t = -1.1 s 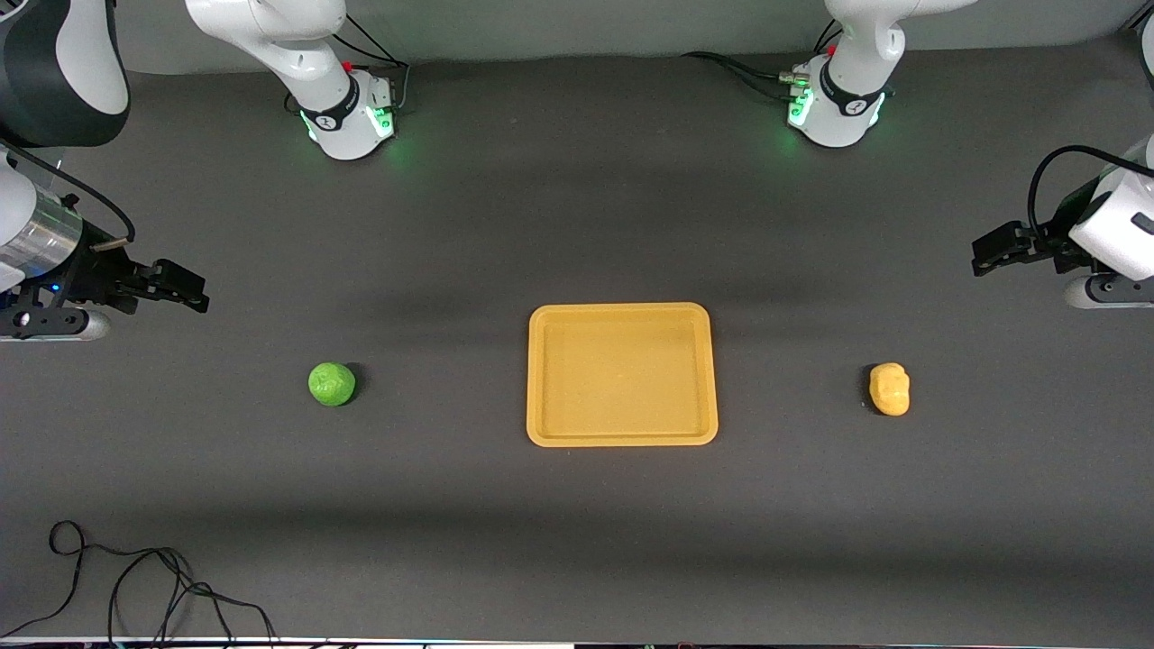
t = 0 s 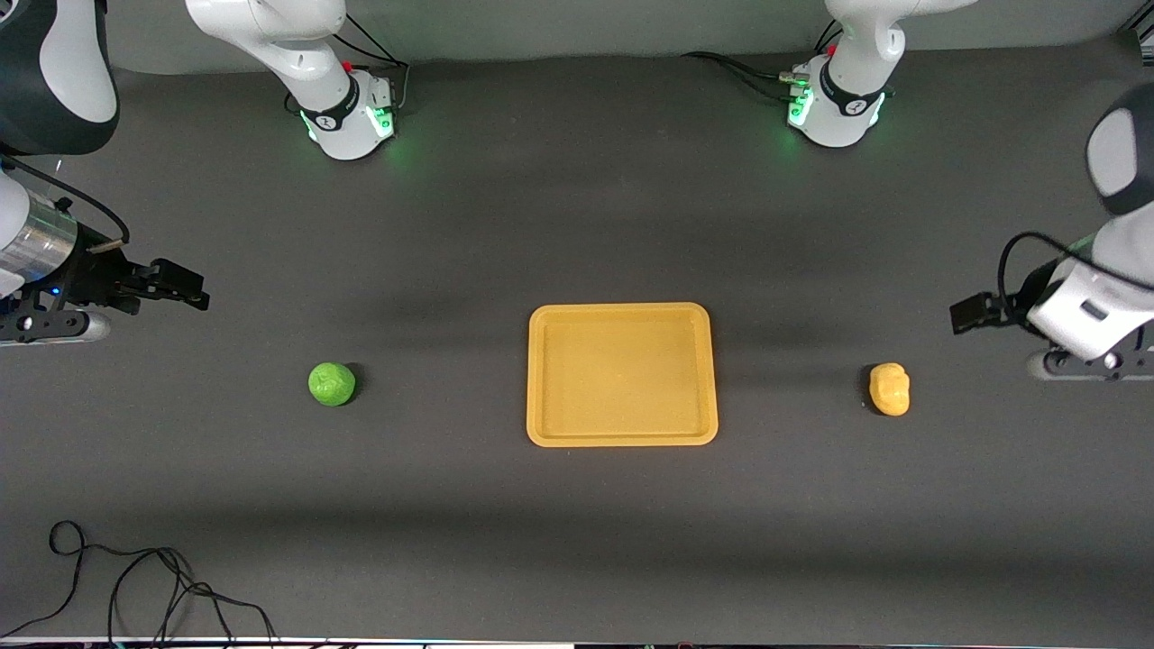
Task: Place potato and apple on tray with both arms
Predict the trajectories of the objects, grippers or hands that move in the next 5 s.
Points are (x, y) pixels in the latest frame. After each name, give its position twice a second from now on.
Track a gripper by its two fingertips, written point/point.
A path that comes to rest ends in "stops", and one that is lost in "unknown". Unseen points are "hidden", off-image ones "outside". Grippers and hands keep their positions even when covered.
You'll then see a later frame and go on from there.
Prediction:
green apple: (332, 384) (332, 384) (332, 384) (323, 379) (311, 372) (299, 366) (297, 343) (327, 327) (412, 345) (499, 361) (581, 360)
yellow potato: (889, 388) (889, 388) (889, 388) (883, 386) (874, 383) (866, 381) hidden hidden hidden (670, 360) (676, 362)
robot's left gripper: (959, 326)/(1030, 324) (904, 400)/(962, 400) (885, 408)/(937, 408) (874, 397)/(924, 398) (878, 396)/(908, 397) (865, 396)/(896, 395) (753, 378)/(785, 375) (680, 364)/(710, 363) (661, 363)/(702, 362) (712, 387)/(770, 380) (878, 346)/(950, 341)
robot's right gripper: (141, 308)/(204, 304) (172, 325)/(232, 321) (243, 370)/(294, 367) (300, 387)/(344, 387) (323, 390)/(357, 390) (298, 382)/(334, 380) (239, 342)/(282, 338) (312, 331)/(356, 328) (400, 354)/(439, 356) (498, 372)/(534, 378) (566, 358)/(598, 373)

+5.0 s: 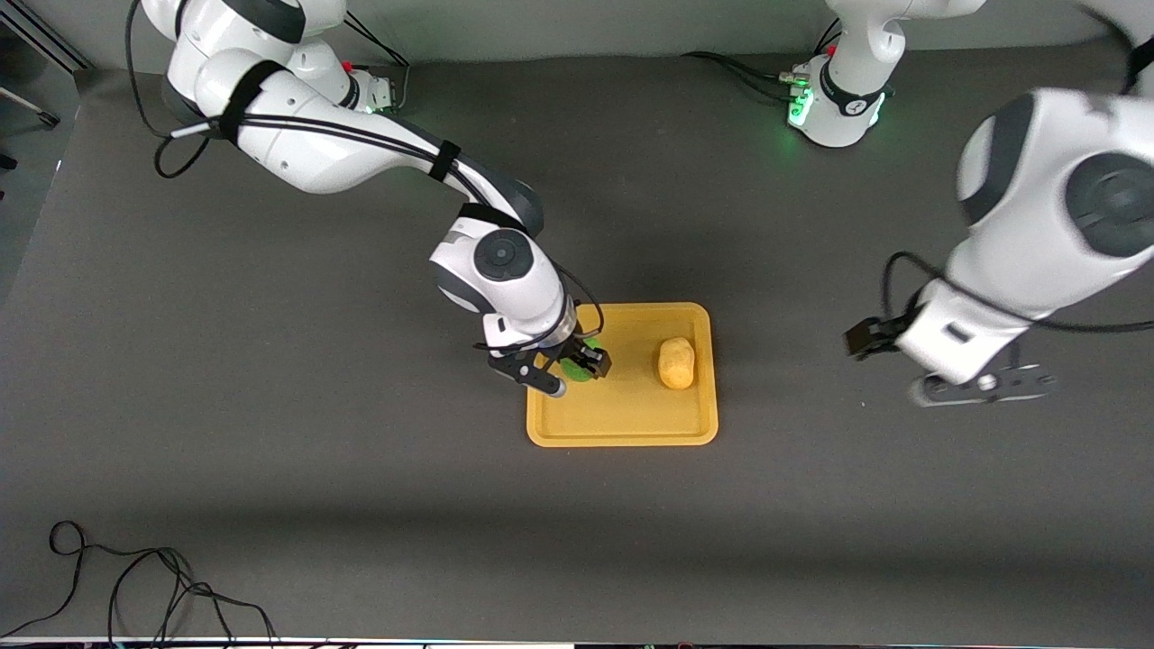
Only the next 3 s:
robot's left gripper: (863, 352)/(934, 346) (980, 273)/(1061, 269) (990, 255)/(1070, 255) stops
robot's right gripper: (564, 360)/(596, 374) (574, 352)/(603, 368) (570, 362)/(605, 385) (550, 356)/(596, 378) (422, 376)/(481, 387) (230, 378)/(294, 379) (185, 314)/(248, 318)

